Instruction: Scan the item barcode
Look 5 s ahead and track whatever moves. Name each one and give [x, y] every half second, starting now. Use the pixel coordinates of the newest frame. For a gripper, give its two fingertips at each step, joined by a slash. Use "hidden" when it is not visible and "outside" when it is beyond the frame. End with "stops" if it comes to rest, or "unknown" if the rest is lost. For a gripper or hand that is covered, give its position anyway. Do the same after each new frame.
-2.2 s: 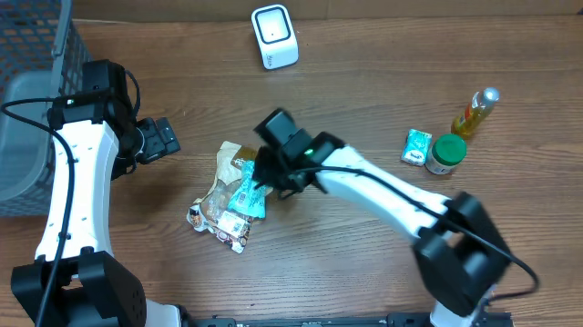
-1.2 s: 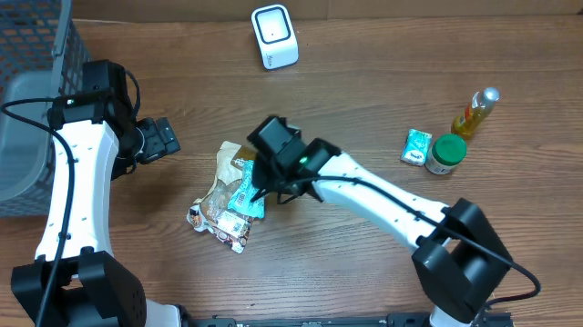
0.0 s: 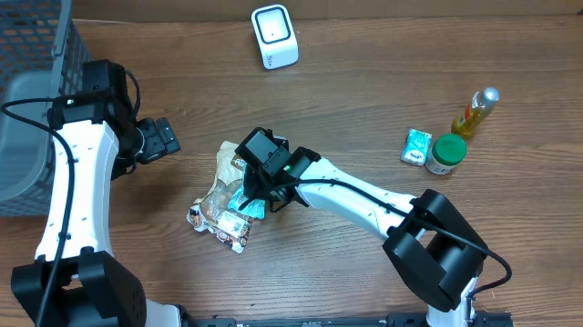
teal packet: [251, 189] [251, 189] [251, 189] [249, 190] [248, 190] [247, 191] [249, 192] [260, 185] [279, 174] [284, 175] [289, 179]
robot's right gripper: [256, 188]/[260, 188] [262, 183]/[277, 184] [262, 183]/[277, 184] [256, 186]/[273, 188] [255, 187]/[268, 189] [254, 189]/[266, 192] [260, 190]/[260, 191] [264, 188]/[264, 188] [300, 168]/[300, 168] [293, 165]/[309, 170] [300, 176]/[304, 178]

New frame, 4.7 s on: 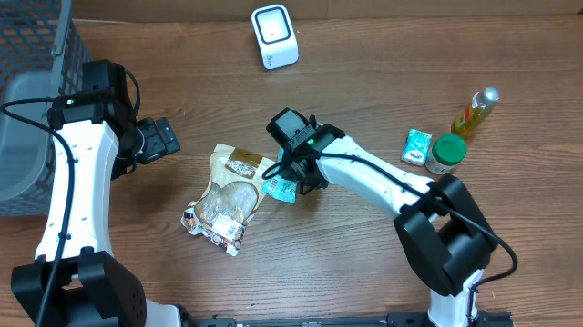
teal packet: [283, 176] [293, 181] [304, 179] [302, 181] [300, 182] [299, 182] [298, 179] stops
robot's left gripper: [128, 170]/[172, 149] [128, 170]/[172, 149] [128, 170]/[172, 149] [128, 170]/[172, 149] [128, 170]/[172, 149] [128, 170]/[172, 149] [128, 170]/[172, 149] [129, 156]/[172, 134] [193, 142]/[199, 137] [260, 157]/[261, 157] [276, 164]/[276, 164]
robot's right gripper: [294, 173]/[307, 176] [307, 179]/[309, 180] [335, 174]/[337, 175] [347, 182]/[351, 183] [321, 198]/[328, 200] [297, 204]/[300, 204] [298, 198]/[300, 198] [328, 171]/[342, 172] [330, 165]/[356, 167] [330, 164]/[356, 166] [327, 160]/[355, 163]

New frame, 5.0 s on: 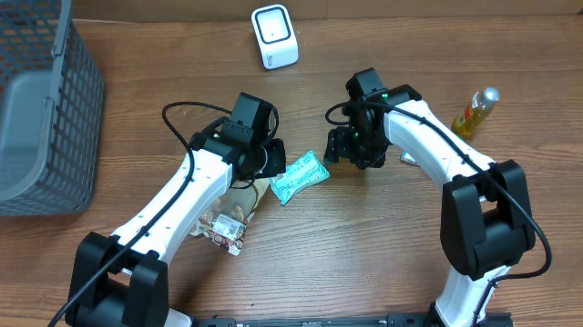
robot's left gripper: [276, 164]/[276, 164] [279, 165]/[279, 165] [279, 173]/[280, 173] [285, 163]/[285, 163] [284, 178]/[284, 178] [291, 182]/[291, 182] [293, 183]/[294, 183] [293, 175]/[293, 175] [303, 191]/[305, 191] stops

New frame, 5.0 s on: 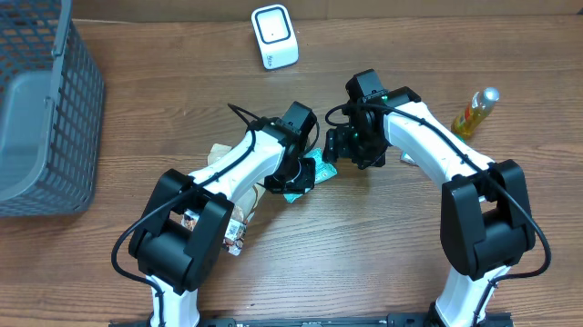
robot's left gripper: [299, 190]/[301, 190] [298, 191]/[302, 191] [293, 197]/[297, 197] [292, 193]/[293, 193] [284, 166]/[284, 166] [283, 171]/[283, 171] [281, 165]/[289, 163] [281, 176]/[285, 175] stops
robot's right gripper: [326, 159]/[357, 162] [326, 159]/[357, 162] [326, 159]/[357, 162] [326, 160]/[358, 162] [326, 159]/[358, 162] [326, 158]/[357, 161] [324, 157]/[358, 160] [324, 157]/[358, 160] [329, 158]/[353, 160] [327, 166]/[350, 168] [316, 173]/[330, 174]

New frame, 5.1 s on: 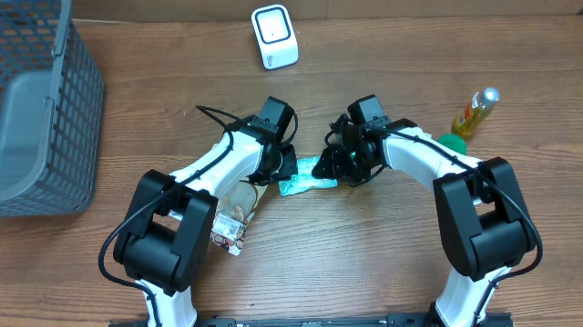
teal packet: [308, 175] [305, 174] [304, 174] [302, 174] [302, 174] [302, 174] [302, 174] [305, 177] [303, 88] [283, 37] [277, 26]
robot's left gripper: [280, 176]/[286, 174] [279, 175]/[285, 174] [281, 171]/[281, 171] [246, 124]/[254, 123] [168, 135]/[210, 124] [163, 135]/[205, 124] stops
robot's right gripper: [316, 174]/[327, 175] [317, 173]/[319, 173] [316, 172]/[317, 172] [316, 172]/[316, 172] [315, 173]/[315, 173] [314, 173]/[317, 173] [316, 173]/[316, 173] [317, 175]/[317, 175] [324, 96]/[324, 96] [299, 29]/[299, 29] [297, 18]/[297, 18]

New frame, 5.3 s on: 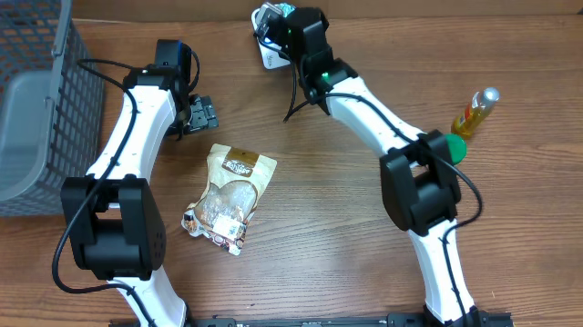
teal packet: [283, 20] [284, 28] [283, 32] [283, 32] hidden [328, 149] [336, 168] [334, 169] [338, 171] [343, 175] [348, 178]
robot's right gripper: [296, 18]/[296, 18] [293, 37]/[293, 37] [285, 55]/[285, 55] [287, 45]/[287, 45] [315, 74]/[315, 74] [344, 149]/[345, 149] [339, 149]/[373, 139] [305, 141]/[316, 140] [296, 141]/[296, 141] [310, 165]/[312, 165] [341, 173]/[345, 173]

